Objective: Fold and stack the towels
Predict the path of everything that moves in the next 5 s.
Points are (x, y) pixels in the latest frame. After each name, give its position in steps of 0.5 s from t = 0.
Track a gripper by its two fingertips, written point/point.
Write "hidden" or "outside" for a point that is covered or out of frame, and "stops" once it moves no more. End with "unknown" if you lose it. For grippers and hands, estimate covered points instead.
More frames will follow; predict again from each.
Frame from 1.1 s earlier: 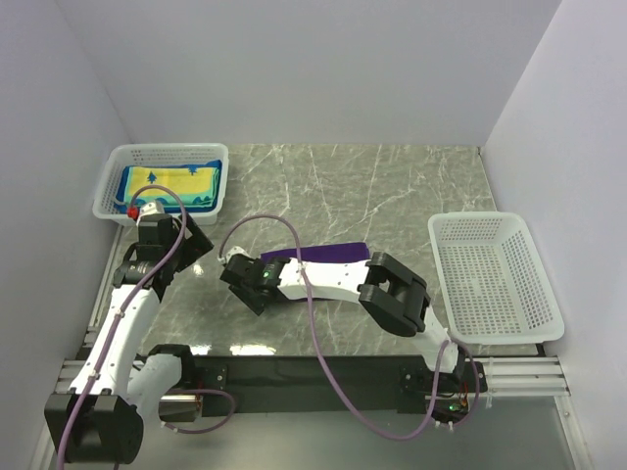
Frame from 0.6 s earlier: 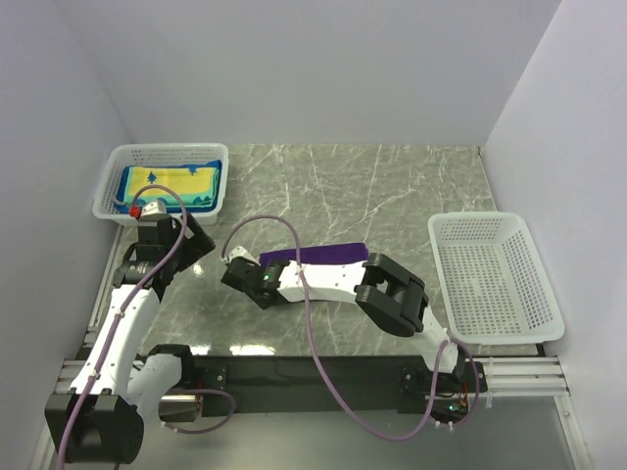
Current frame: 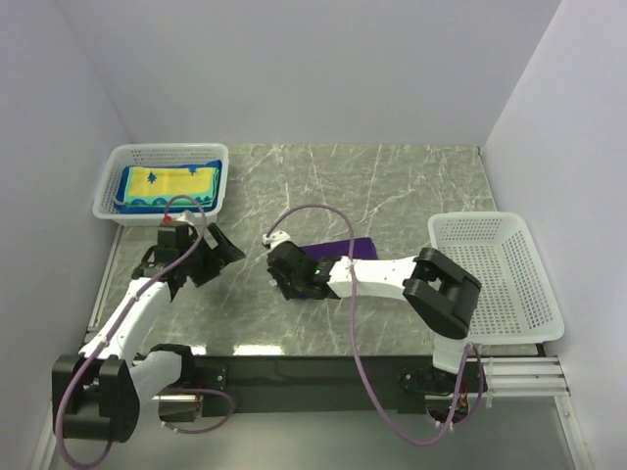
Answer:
purple towel: (324, 268) (324, 268) (321, 268) (311, 259) (301, 249) (243, 193) (212, 173) (194, 173) (181, 176) (170, 180) (166, 181)
robot's left gripper: (220, 272)/(243, 254) (258, 281)/(279, 262) (275, 279)/(290, 260) (277, 276)/(278, 275) (267, 233)/(267, 232) (210, 163)/(211, 163) (176, 156)/(177, 156) (148, 154)/(149, 154) (138, 152)/(139, 152) (129, 176)/(137, 177) (100, 174)/(131, 175)
robot's right gripper: (283, 287)/(283, 287) (279, 288)/(279, 288) (280, 282)/(280, 282) (280, 286)/(281, 286) (288, 280)/(316, 267) (309, 294)/(337, 278) (305, 302)/(331, 284) (299, 302)/(324, 282) (298, 303)/(321, 283) (300, 307)/(323, 286) (302, 301)/(325, 281)

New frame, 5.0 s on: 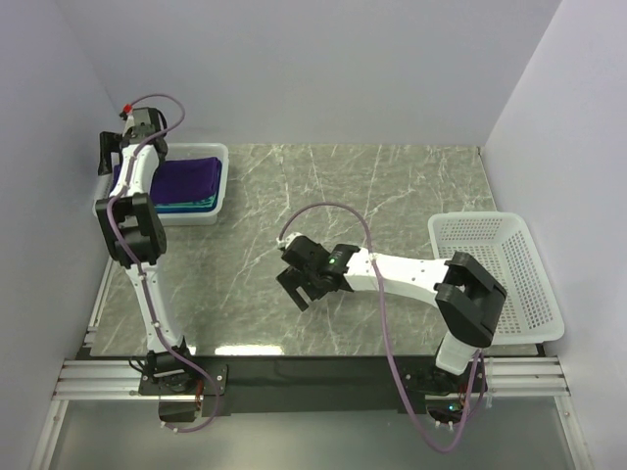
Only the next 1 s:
robot's left gripper: (100, 174)/(131, 175) (115, 161)/(150, 143) (130, 227)/(165, 211)
robot's right gripper: (302, 300)/(325, 281) (362, 228)/(396, 228) (434, 222)/(468, 234)

